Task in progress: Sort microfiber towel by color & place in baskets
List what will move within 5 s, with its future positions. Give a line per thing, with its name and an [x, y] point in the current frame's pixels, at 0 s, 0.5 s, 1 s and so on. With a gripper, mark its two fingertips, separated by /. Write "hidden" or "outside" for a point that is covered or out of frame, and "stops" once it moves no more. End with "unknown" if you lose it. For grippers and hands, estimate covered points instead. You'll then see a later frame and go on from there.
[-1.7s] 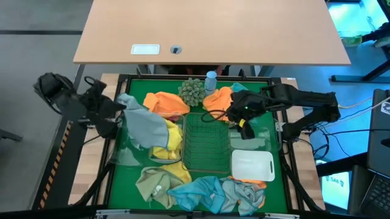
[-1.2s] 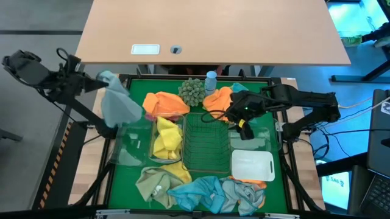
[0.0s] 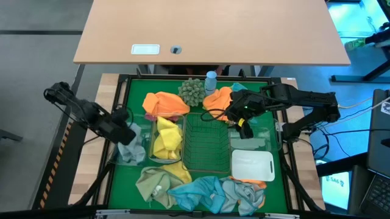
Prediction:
teal microfiber towel: [244, 103] [244, 103] [244, 103] [244, 103] [244, 103] [244, 103] [244, 103] [243, 102] [239, 99] [230, 98] [214, 111]
robot's left gripper: [129, 133]/[129, 133] [128, 137]/[130, 139] [124, 145]/[127, 147] [139, 143]/[141, 145] [143, 140]/[145, 142] [143, 139]/[145, 141] [143, 139]/[145, 141] [143, 139]/[145, 141] [148, 130]/[150, 133] [154, 114]/[156, 118] [169, 113]/[171, 118]
robot's right gripper: [228, 128]/[225, 116] [228, 127]/[226, 115] [230, 116]/[229, 105] [233, 100]/[235, 90] [238, 102]/[242, 95] [239, 102]/[244, 95] [241, 103]/[244, 98] [244, 100]/[245, 100] [242, 89]/[242, 89] [236, 88]/[236, 88] [222, 105]/[222, 105]

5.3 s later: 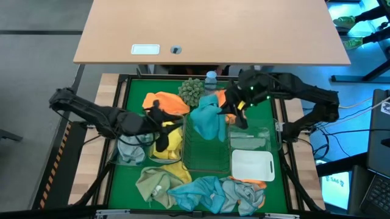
teal microfiber towel: [208, 118] [201, 128] [198, 133] [197, 135] [197, 136] [199, 136] [182, 144] [136, 145] [122, 141] [126, 135] [127, 140]
robot's left gripper: [183, 119]/[184, 124] [198, 121]/[199, 127] [200, 124]/[201, 130] [200, 128]/[200, 130] [200, 129]/[200, 130] [200, 130]/[200, 131] [183, 133]/[183, 134] [143, 135]/[143, 136] [123, 130]/[124, 130] [133, 124]/[134, 124] [142, 137]/[142, 137]
robot's right gripper: [217, 114]/[217, 114] [207, 126]/[206, 125] [200, 128]/[200, 127] [199, 129]/[199, 128] [200, 132]/[199, 129] [205, 132]/[202, 122] [218, 129]/[216, 119] stops

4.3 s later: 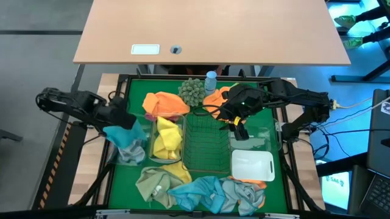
teal microfiber towel: [126, 133] [127, 138] [128, 144] [129, 149] stops
robot's left gripper: [130, 122]/[130, 122] [139, 132]/[139, 132] [142, 138]/[142, 139] [138, 141]/[141, 144] [138, 142]/[140, 146] [150, 141]/[152, 144] [159, 142]/[160, 146] [160, 144]/[161, 148] stops
robot's right gripper: [219, 130]/[217, 120] [219, 130]/[217, 120] [219, 130]/[217, 120] [220, 130]/[217, 121] [221, 136]/[218, 127] [225, 162]/[224, 151] [230, 197]/[231, 186] [234, 211]/[237, 201] [242, 204]/[245, 195] [242, 202]/[246, 193] [241, 199]/[244, 191]

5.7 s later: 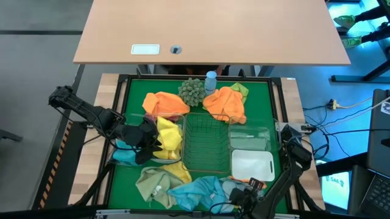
grey-blue microfiber towel: [240, 195] [233, 194] [224, 190] [217, 189] [212, 190] [209, 189] [205, 187] [204, 186] [200, 178] [190, 165] [160, 140]
robot's left gripper: [161, 146]/[162, 150] [162, 145]/[163, 149] [169, 143]/[169, 148] [186, 159]/[185, 164] [198, 172]/[196, 177] [200, 172]/[199, 178] [200, 173]/[199, 177] [200, 175]/[200, 175] [197, 169]/[197, 169] [182, 153]/[182, 153] [153, 124]/[153, 124]
robot's right gripper: [244, 194]/[244, 193] [237, 196]/[238, 195] [223, 183]/[223, 182] [214, 177]/[214, 176] [209, 179]/[209, 178] [205, 179]/[205, 178] [202, 174]/[202, 174] [203, 180]/[203, 176] [211, 194]/[210, 184] [214, 195]/[213, 185] [214, 195]/[213, 186]

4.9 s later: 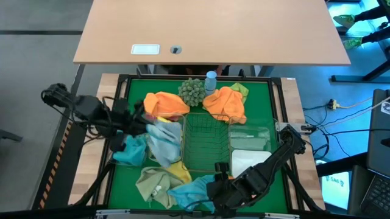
grey-blue microfiber towel: [165, 142] [144, 130] [132, 109] [129, 109] [130, 123] [131, 136] stops
robot's left gripper: [156, 128]/[156, 128] [138, 116]/[138, 116] [124, 97]/[124, 97] [121, 109]/[121, 109] [126, 123]/[126, 123] [132, 132]/[132, 132] [135, 139]/[135, 139] [132, 141]/[133, 144] [129, 142]/[130, 146] [143, 153]/[144, 158] [145, 181]/[145, 186]

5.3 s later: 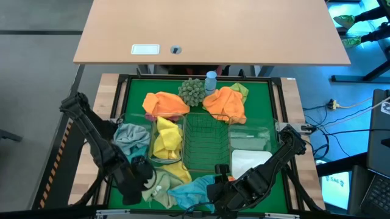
olive green microfiber towel: [158, 186] [158, 186] [158, 186] [158, 186] [158, 186] [159, 186] [159, 186] [160, 186] [162, 186] [164, 183] [171, 174]
yellow microfiber towel: [175, 174] [175, 174] [175, 174] [175, 174] [175, 174] [175, 174] [175, 174] [175, 174] [175, 174] [174, 176] [171, 181]
robot's left gripper: [147, 184]/[147, 189] [153, 184]/[153, 189] [153, 185]/[153, 190] [151, 187]/[152, 192] [153, 185]/[154, 190] [153, 184]/[154, 188] [154, 187]/[154, 187] [153, 188]/[153, 188] [153, 185]/[153, 185] [161, 170]/[161, 170] [174, 156]/[174, 156]
robot's right gripper: [213, 196]/[212, 187] [213, 196]/[212, 187] [213, 196]/[212, 187] [213, 196]/[212, 187] [213, 196]/[212, 187] [213, 196]/[212, 187] [213, 196]/[212, 187] [213, 196]/[212, 187] [213, 196]/[212, 187] [215, 196]/[214, 187] [223, 181]/[222, 172]

